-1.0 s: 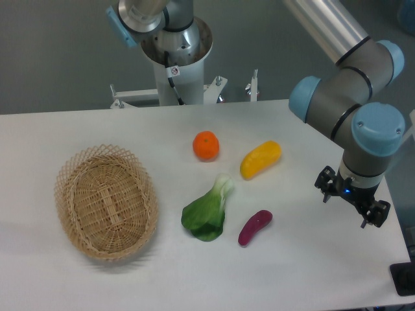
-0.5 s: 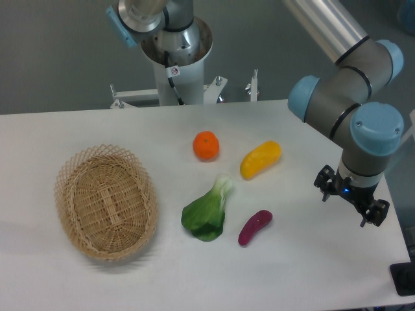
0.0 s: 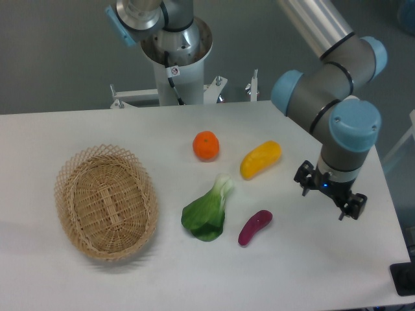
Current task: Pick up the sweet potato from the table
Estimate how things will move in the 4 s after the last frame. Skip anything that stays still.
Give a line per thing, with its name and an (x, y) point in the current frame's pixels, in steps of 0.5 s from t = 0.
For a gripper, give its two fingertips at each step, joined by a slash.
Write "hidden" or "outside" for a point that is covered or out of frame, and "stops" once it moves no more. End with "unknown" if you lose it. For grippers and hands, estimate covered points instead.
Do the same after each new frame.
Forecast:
purple sweet potato: (255, 227) (255, 227) (255, 227) (255, 227) (255, 227) (260, 223) (280, 219) (312, 212) (330, 211)
gripper: (340, 215)/(306, 194) (321, 213)/(289, 192) (285, 238)/(256, 218) (264, 240)/(237, 219) (254, 234)/(241, 223) (255, 228)/(250, 224) (274, 222)/(268, 219) (310, 215)/(304, 212) (331, 212)/(325, 209)

